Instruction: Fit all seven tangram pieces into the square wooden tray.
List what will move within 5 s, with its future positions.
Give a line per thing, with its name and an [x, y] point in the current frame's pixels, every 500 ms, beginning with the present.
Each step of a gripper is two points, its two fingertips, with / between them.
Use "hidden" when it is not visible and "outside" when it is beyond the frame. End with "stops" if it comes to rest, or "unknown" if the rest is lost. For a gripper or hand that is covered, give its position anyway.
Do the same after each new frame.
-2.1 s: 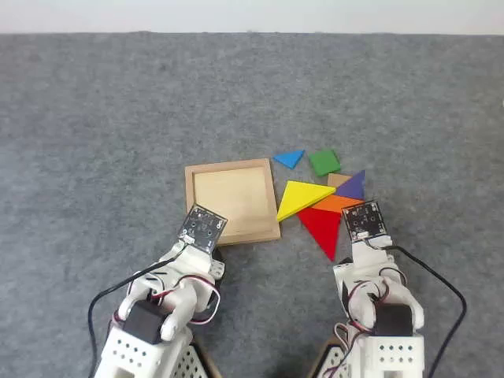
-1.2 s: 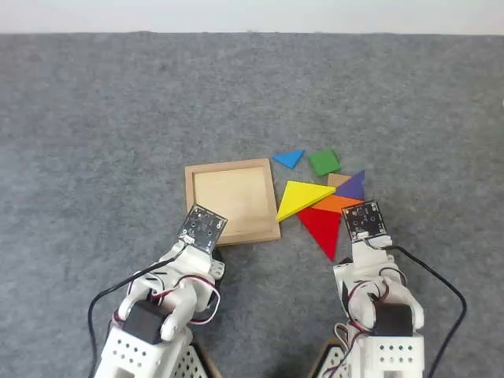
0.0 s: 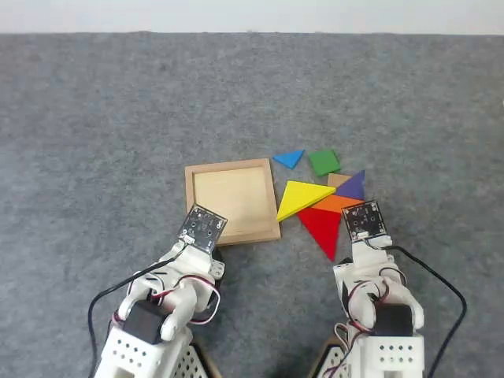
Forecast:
left gripper: [203, 255]/[211, 258] [205, 256]/[212, 259] [218, 263]/[225, 267] [238, 276]/[245, 281] [226, 245]/[238, 250] [214, 214]/[232, 220] [248, 204]/[265, 220] [282, 193]/[299, 220] stops
right gripper: [349, 263]/[358, 261] [349, 263]/[358, 261] [349, 263]/[358, 261] [349, 263]/[358, 261] [349, 263]/[358, 261] [349, 263]/[358, 261] [349, 263]/[358, 261] [350, 263]/[358, 261] [356, 256]/[364, 255] [362, 249]/[370, 249] [418, 226]/[427, 228]

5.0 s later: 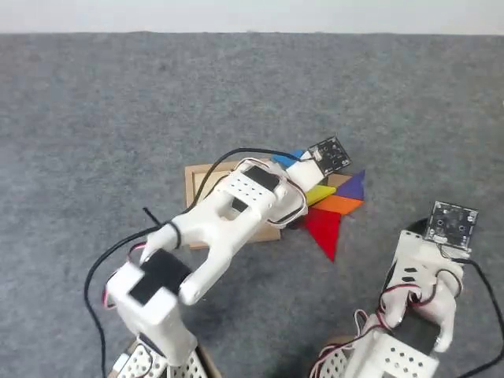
large yellow triangle: [301, 196] [300, 192] [296, 185] [294, 176] hidden [291, 156] stops
small blue triangle: [290, 158] [290, 158] hidden hidden [292, 135] stops
left gripper: [283, 194]/[299, 221] [286, 187]/[301, 209] [282, 180]/[295, 200] [278, 170]/[291, 190] [261, 159]/[277, 175] [172, 159]/[198, 161] [142, 181]/[168, 176] stops
right gripper: [418, 226]/[427, 228] [416, 228]/[424, 229] [415, 228]/[424, 229] [414, 228]/[423, 230] [410, 228]/[419, 230] [376, 230]/[388, 227] [321, 233]/[341, 222] [310, 231]/[334, 219] [313, 230]/[339, 218] [308, 233]/[333, 220] [306, 236]/[328, 222]

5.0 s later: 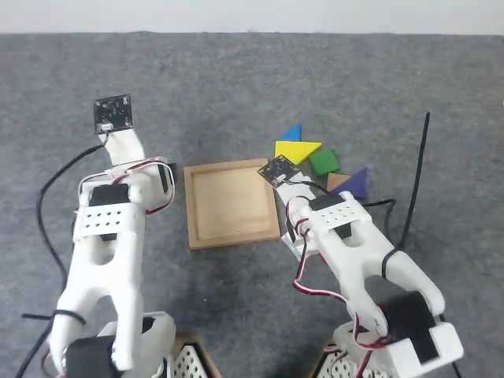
large red triangle: [324, 230] [322, 232] [316, 235] [326, 228] [337, 213] [343, 194] [260, 164] [233, 182] [239, 185] [240, 183] [245, 184]
left gripper: [143, 182]/[169, 176] [143, 182]/[169, 176] [143, 182]/[169, 176] [143, 183]/[170, 177] [143, 183]/[170, 178] [143, 183]/[170, 178] [81, 195]/[103, 183] [57, 205]/[77, 191] [58, 204]/[78, 190] [59, 202]/[80, 188] [62, 201]/[83, 187]
right gripper: [306, 236]/[328, 222] [306, 234]/[324, 222] [310, 228]/[323, 220] [320, 222]/[331, 216] [331, 210]/[342, 206] [339, 194]/[350, 191] [254, 169]/[265, 163] [221, 182]/[232, 174] [228, 183]/[238, 176] [228, 183]/[238, 176] [238, 180]/[249, 174]

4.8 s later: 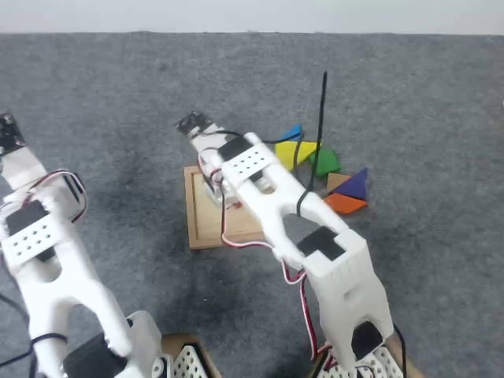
large red triangle: [245, 183] [246, 184] [240, 188] [228, 194] [233, 190] [233, 188] hidden hidden [229, 182] [230, 188] [232, 190]
left gripper: [59, 202]/[80, 188] [66, 199]/[88, 186] [71, 197]/[93, 184] [71, 197]/[93, 184] [71, 197]/[93, 184] [72, 198]/[94, 186] [73, 201]/[95, 188] stops
right gripper: [232, 184]/[243, 177] [248, 174]/[258, 168] [246, 174]/[257, 168] [225, 182]/[236, 177] [227, 181]/[239, 177] [218, 184]/[233, 180] [207, 180]/[225, 174] [205, 169]/[222, 163] [207, 163]/[222, 158] [210, 171]/[224, 167] [215, 162]/[228, 158]

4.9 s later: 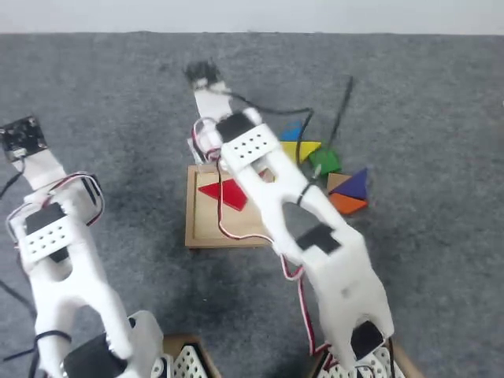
large yellow triangle: [291, 156] [291, 156] [291, 156] [291, 156] [291, 156] [292, 156] [292, 156] [292, 157] [304, 164] [311, 168] [292, 172]
green square: [324, 162] [324, 162] [324, 162] hidden hidden hidden hidden hidden hidden [339, 197] [339, 197]
purple triangle: [354, 187] [354, 187] [354, 187] hidden hidden hidden hidden [354, 187] [358, 191] [362, 198] [362, 198]
left gripper: [76, 202]/[98, 190] [78, 202]/[101, 190] [84, 200]/[107, 188] [103, 189]/[128, 181] [122, 179]/[148, 174] [134, 177]/[161, 173] [142, 180]/[169, 176] [150, 183]/[176, 179] stops
right gripper: [213, 158]/[226, 154] [226, 180]/[238, 174] [241, 196]/[253, 189] [262, 189]/[276, 181] [284, 182]/[299, 173] [288, 173]/[305, 167] [279, 163]/[300, 161] [270, 153]/[295, 155] [290, 152]/[315, 159] [304, 159]/[318, 164] [288, 163]/[299, 166]

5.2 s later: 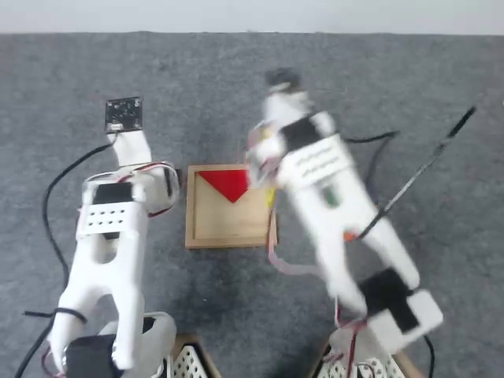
large yellow triangle: [276, 178] [196, 198] [198, 198] [206, 204] stops
orange parallelogram: [354, 227] [354, 227] [354, 227] [354, 227] [354, 227] [354, 227] [354, 227] [354, 227] [354, 227] [357, 226] [365, 224]
left gripper: [150, 184]/[176, 180] [43, 200]/[64, 183] [22, 206]/[41, 187] [22, 206]/[41, 187] [59, 187]/[81, 174] [112, 183]/[138, 176] [124, 183]/[151, 178] stops
right gripper: [272, 167]/[283, 169] [201, 213]/[210, 206] [199, 209]/[210, 206] [215, 203]/[232, 204] [241, 186]/[260, 185] [333, 180]/[351, 175] [365, 194]/[384, 191] [349, 209]/[369, 210] [344, 206]/[362, 220] [347, 209]/[365, 225] [359, 210]/[373, 223]

